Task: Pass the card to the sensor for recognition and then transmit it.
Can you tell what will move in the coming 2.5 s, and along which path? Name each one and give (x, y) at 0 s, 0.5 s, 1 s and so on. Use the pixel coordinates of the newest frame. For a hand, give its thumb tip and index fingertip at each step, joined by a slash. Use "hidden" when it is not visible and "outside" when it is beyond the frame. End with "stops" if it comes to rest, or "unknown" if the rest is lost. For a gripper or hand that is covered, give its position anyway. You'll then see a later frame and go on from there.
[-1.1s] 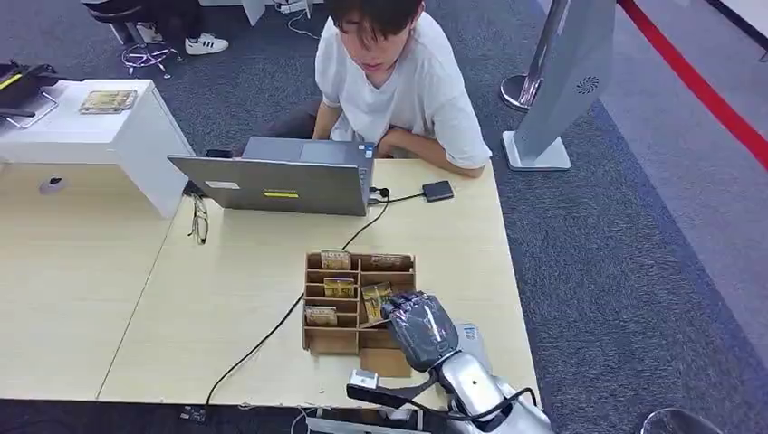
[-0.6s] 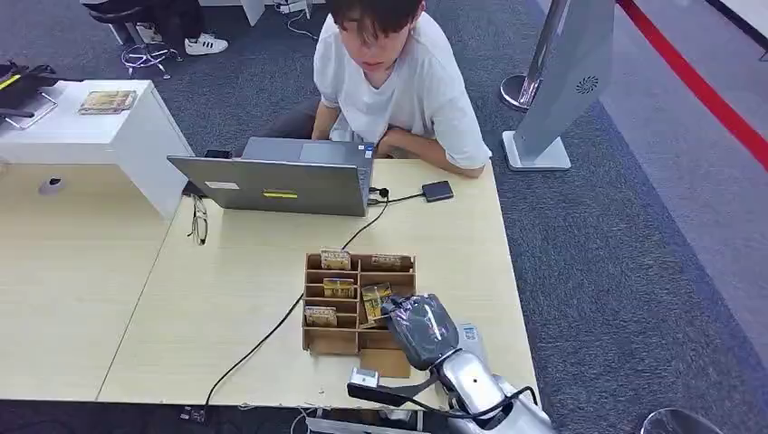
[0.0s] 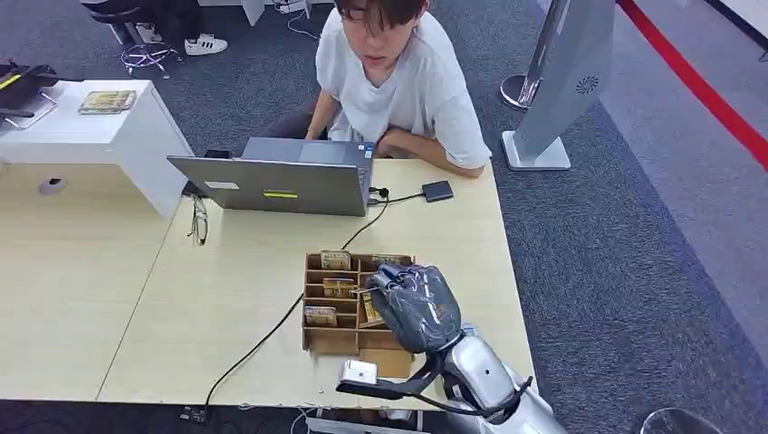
yellow printed card: (370, 289) (340, 238) (316, 187) (312, 160) (320, 113) (325, 85)
robot hand: (374, 294)/(367, 283) (351, 244)/(346, 232) (326, 193)/(320, 181) (305, 198)/(303, 166) (280, 232)/(283, 151) (265, 253)/(271, 143)
human hand on the left: outside (306, 106)/(318, 126) (290, 116)/(316, 144) (299, 153)/(308, 170) (304, 108)/(316, 122) (307, 82)/(320, 94)

